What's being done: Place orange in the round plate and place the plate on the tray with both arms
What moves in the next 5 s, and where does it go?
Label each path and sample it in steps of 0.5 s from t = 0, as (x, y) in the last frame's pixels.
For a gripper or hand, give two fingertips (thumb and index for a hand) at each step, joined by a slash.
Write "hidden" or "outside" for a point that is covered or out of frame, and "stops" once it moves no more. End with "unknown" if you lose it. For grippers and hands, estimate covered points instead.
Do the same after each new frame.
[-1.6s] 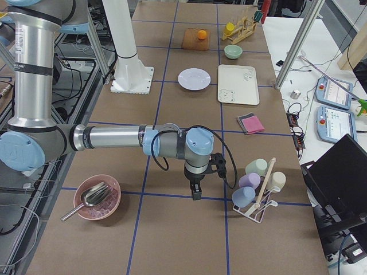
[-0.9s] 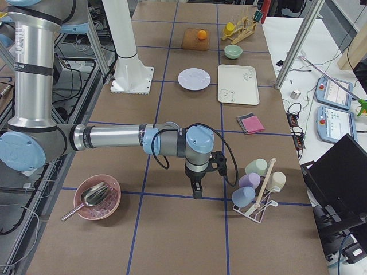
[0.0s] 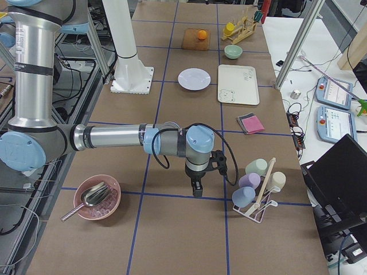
orange: (202, 35) (202, 35) (202, 35) (202, 35) (202, 35) (203, 36) (206, 37) (205, 47) (200, 65) (197, 74) (195, 80)
robot's left gripper: (213, 3)/(207, 6) (210, 15)/(206, 19) (206, 26)/(202, 31) (203, 31)/(199, 35) (203, 33)/(199, 38) (203, 34)/(200, 38) (207, 34)/(203, 38) (205, 46)/(203, 51) (200, 64)/(198, 70) (196, 74)/(195, 80) (195, 74)/(193, 82)

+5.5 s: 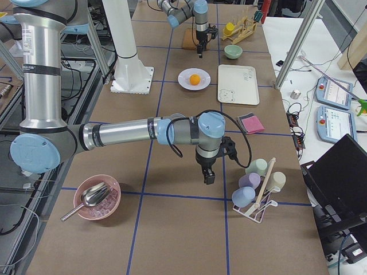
orange: (195, 80) hidden hidden hidden hidden hidden (195, 80) (195, 80) (197, 77) (202, 74) (206, 70)
white round plate: (194, 79) (194, 79) (194, 79) (194, 79) (194, 79) (194, 79) (194, 79) (194, 79) (196, 77) (200, 74) (203, 70)
robot's left gripper: (205, 52)/(201, 59) (215, 20)/(209, 25) outside/(207, 3) outside outside stops
robot's right gripper: (200, 163)/(206, 182) (206, 137)/(211, 153) (207, 107)/(208, 122) (203, 91)/(200, 106) (198, 84)/(192, 98) (190, 82)/(183, 94) (189, 78)/(183, 88) (190, 79)/(184, 89) (191, 81)/(187, 88) (191, 84)/(190, 86) (195, 76)/(195, 77)

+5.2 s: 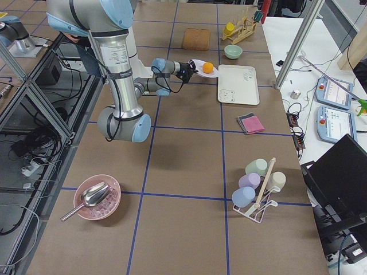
orange: (208, 68) (222, 72) (237, 76) (249, 79) (248, 80) stops
white round plate: (205, 69) (218, 72) (232, 76) (244, 79) (242, 80) stops
hand on the left: outside outside outside (1, 65)/(13, 65) outside outside outside (15, 153)/(21, 159) (14, 157)/(21, 162) (13, 160)/(21, 165) (11, 163)/(19, 168)
hand on the right: outside outside outside (50, 136)/(55, 139) (40, 154)/(46, 156) (31, 167)/(37, 168) (30, 162)/(35, 160) (29, 163)/(35, 160) (29, 170)/(36, 169) (29, 178)/(37, 178) (29, 183)/(38, 184)
robot's right gripper: (198, 71)/(198, 72) (212, 68)/(212, 68) (230, 76)/(230, 77) (236, 81)/(236, 82) (232, 74)/(228, 83) (225, 74)/(222, 86) (223, 79)/(222, 90) (226, 88)/(227, 100) (223, 104)/(229, 116) (215, 133)/(226, 145) (194, 161)/(205, 178)

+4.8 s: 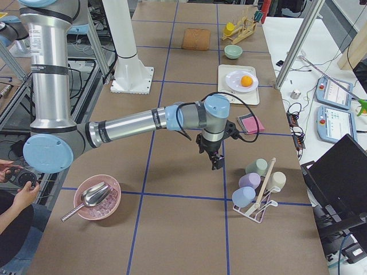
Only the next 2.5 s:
robot's right gripper: (202, 154)/(213, 169) (189, 170)/(198, 188) (186, 176)/(193, 196) stops

